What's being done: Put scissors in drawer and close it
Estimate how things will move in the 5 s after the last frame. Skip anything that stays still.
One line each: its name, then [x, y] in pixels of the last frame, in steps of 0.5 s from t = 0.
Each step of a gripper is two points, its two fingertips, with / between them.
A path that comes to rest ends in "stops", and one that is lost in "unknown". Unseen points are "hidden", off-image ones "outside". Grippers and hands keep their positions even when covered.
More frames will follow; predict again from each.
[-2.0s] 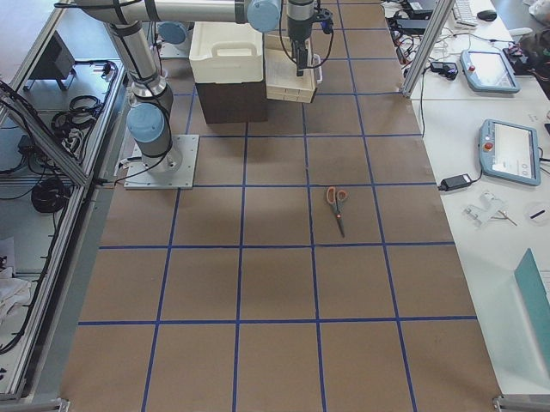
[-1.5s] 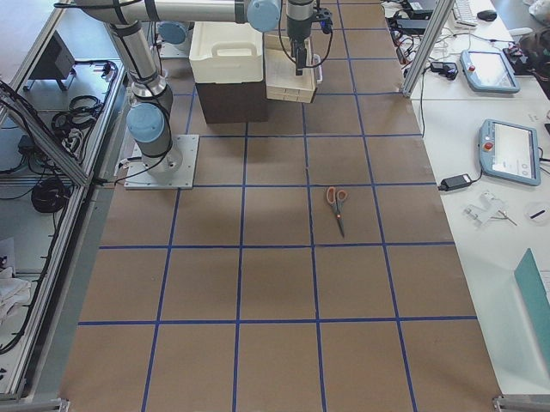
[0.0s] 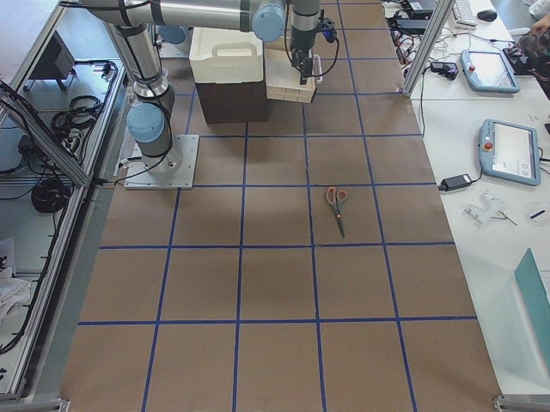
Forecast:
robot's right gripper: [295, 68]/[303, 84] [299, 89]/[317, 103] [307, 124]/[331, 134] [315, 162]/[341, 166] [320, 189]/[345, 188] [321, 199]/[346, 197] [322, 205]/[346, 202] [321, 210]/[344, 207] [321, 212]/[344, 209] [327, 213]/[338, 211] [329, 211]/[339, 210]

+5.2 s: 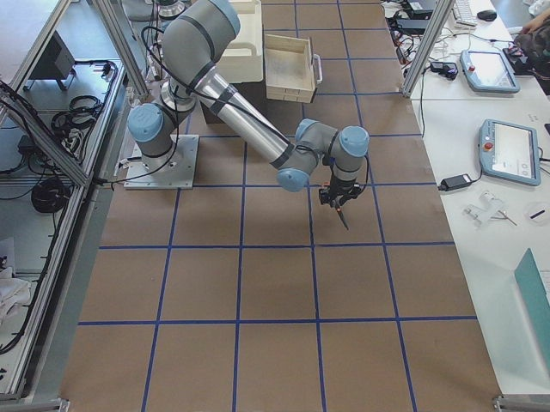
orange-handled scissors: [338, 203] [337, 159] [326, 124] [313, 89] [303, 62] [298, 64] [294, 66] stops
robot's left gripper: outside outside outside outside outside outside outside outside outside outside [313, 2]/[316, 11]
robot's right gripper: [331, 206]/[340, 205] [332, 165]/[342, 164] [323, 119]/[333, 118] [311, 82]/[320, 82] [296, 64]/[305, 64] [290, 61]/[298, 61] [288, 66]/[296, 66] [286, 65]/[300, 66] [291, 56]/[313, 60] [299, 60]/[314, 72] [298, 66]/[304, 84]

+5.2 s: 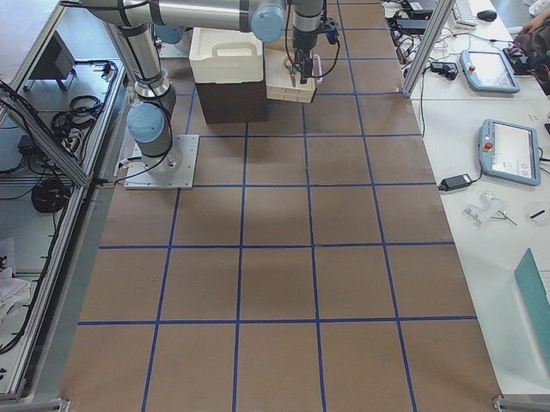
orange-handled scissors: [293, 69] [293, 69] [293, 69] [293, 69] [293, 69] [293, 69] [293, 69] [291, 68] [286, 67] [280, 66] hidden
wooden drawer with white handle: [290, 69] [290, 69] [290, 69] [290, 69] [290, 69] [290, 69] [290, 69] [288, 68] [283, 68] [278, 67] [266, 66]
robot's left gripper: [319, 10]/[322, 20] [333, 33]/[337, 44] [337, 48]/[341, 60] [336, 58]/[340, 70] [331, 68]/[335, 81] [324, 73]/[327, 86] [321, 78]/[325, 91] [318, 76]/[321, 90] [315, 72]/[318, 86] [308, 70]/[311, 84] [297, 65]/[299, 80]
robot's right gripper: [297, 65]/[303, 83] [296, 58]/[299, 76] [295, 56]/[298, 74] [292, 51]/[296, 69] [290, 47]/[294, 64] [290, 50]/[295, 67] [292, 51]/[296, 67] stops

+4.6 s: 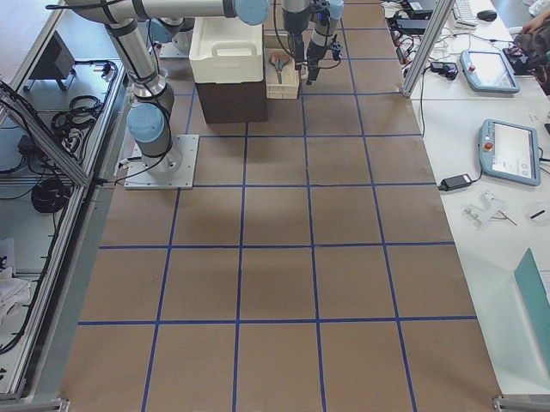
wooden drawer with white handle: [277, 67] [263, 66] [250, 64] [244, 64] stops
robot's left gripper: [306, 69]/[309, 83] [294, 64]/[295, 79] [278, 57]/[277, 72] [275, 53]/[274, 68] [282, 42]/[282, 56] [284, 21]/[285, 34] [277, 6]/[278, 18] outside outside outside outside

